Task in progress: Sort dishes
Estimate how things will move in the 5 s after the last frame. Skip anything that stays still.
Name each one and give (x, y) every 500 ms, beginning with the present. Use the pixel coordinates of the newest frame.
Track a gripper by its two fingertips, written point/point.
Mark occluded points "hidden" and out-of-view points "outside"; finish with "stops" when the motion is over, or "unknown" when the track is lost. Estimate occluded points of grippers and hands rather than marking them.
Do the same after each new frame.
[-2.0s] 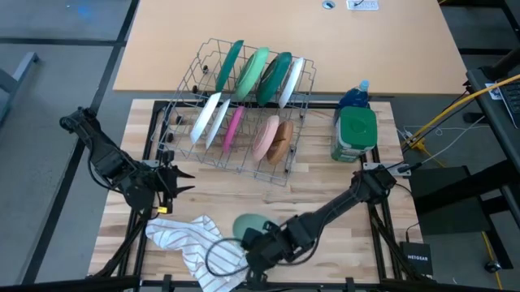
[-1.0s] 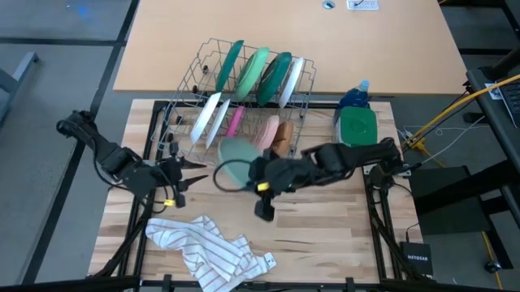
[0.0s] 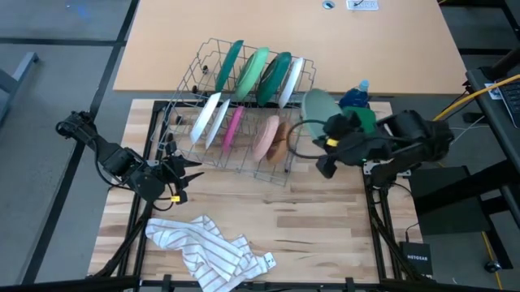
pale teal plate: (323, 116) (288, 119) (273, 127) (263, 131) (258, 131) (255, 132) (255, 134) (255, 135) (252, 142) stops
robot's right gripper: (312, 142)/(312, 142) (287, 144)/(287, 144) (277, 147)/(278, 147) (259, 137)/(259, 137) (256, 138)/(256, 137) (252, 136)/(252, 136) (251, 139)/(251, 139) (251, 137)/(252, 136) (250, 138)/(252, 137) (251, 130)/(254, 129) (257, 123)/(259, 124)

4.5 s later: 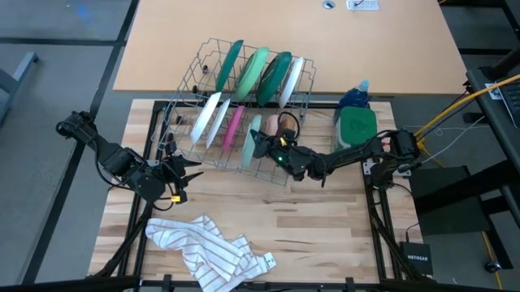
pale teal plate: (252, 142) (253, 141) (254, 139) (253, 133) (253, 130) (252, 130) (252, 132) (252, 134) (252, 134) (245, 128) (241, 126)
robot's right gripper: (251, 130)/(254, 129) (257, 123)/(259, 124) (254, 126)/(256, 126) (251, 120)/(255, 121) (250, 118)/(254, 119) (247, 122)/(251, 122) (244, 126)/(247, 127) (243, 132)/(246, 132) (245, 131)/(247, 131) (244, 127)/(245, 127) (240, 123)/(240, 123)

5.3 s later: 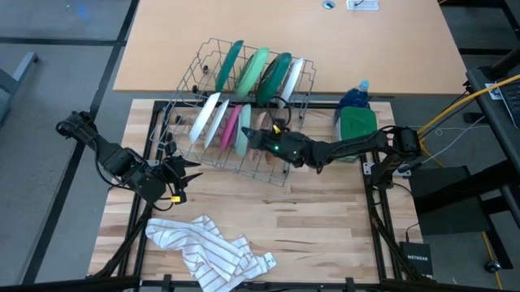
pale teal plate: (243, 131) (244, 136) (245, 141) (245, 145) (246, 144) (247, 140) (248, 137) (249, 135) (249, 133) stops
robot's right gripper: (242, 127)/(242, 128) (248, 124)/(249, 124) (246, 128)/(249, 128) (247, 125)/(250, 125) (241, 140)/(244, 141) (245, 134)/(246, 135) (252, 122)/(252, 123) (254, 118)/(255, 119) stops

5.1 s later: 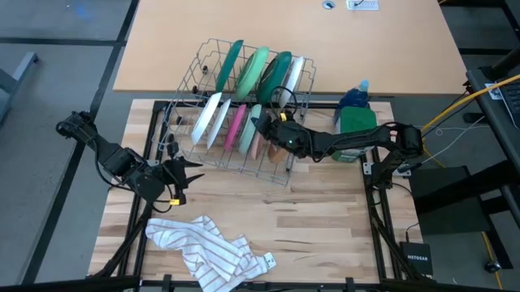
robot's left gripper: (203, 165)/(204, 173) (206, 167)/(207, 175) (229, 167)/(231, 174) (234, 165)/(236, 172) (236, 165)/(238, 172) (235, 162)/(237, 169) (214, 157)/(215, 165) (173, 137)/(174, 143) (166, 137)/(166, 144) stops
robot's right gripper: (252, 118)/(253, 118) (250, 120)/(250, 121) (249, 120)/(251, 122) (248, 124)/(250, 125) (249, 122)/(251, 123) (250, 122)/(252, 123) (262, 111)/(264, 111) (298, 128)/(300, 125) (311, 150)/(313, 147) (327, 158)/(328, 155) (323, 188)/(322, 185)

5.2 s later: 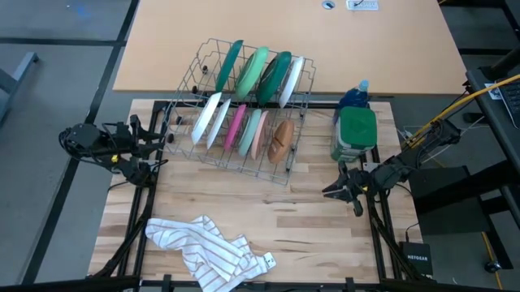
robot's left gripper: (165, 137)/(166, 143) (165, 137)/(166, 143) (165, 137)/(166, 143) (165, 137)/(166, 143) (165, 137)/(166, 143) (165, 137)/(166, 143) (165, 137)/(166, 143) (164, 136)/(164, 142) (169, 139)/(169, 146) (169, 137)/(170, 144) (176, 139)/(177, 146)

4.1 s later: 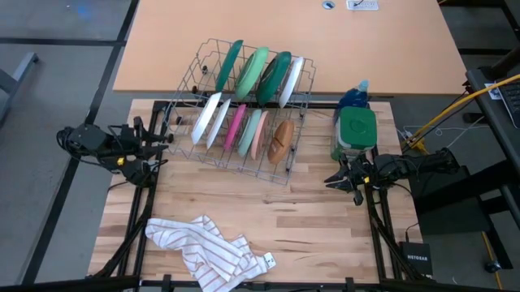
robot's left gripper: (169, 139)/(170, 146) (168, 135)/(169, 141) (181, 144)/(182, 150) (189, 152)/(189, 158) (187, 157)/(187, 163) (186, 157)/(187, 163) (186, 160)/(186, 166) (196, 171)/(196, 178) stops

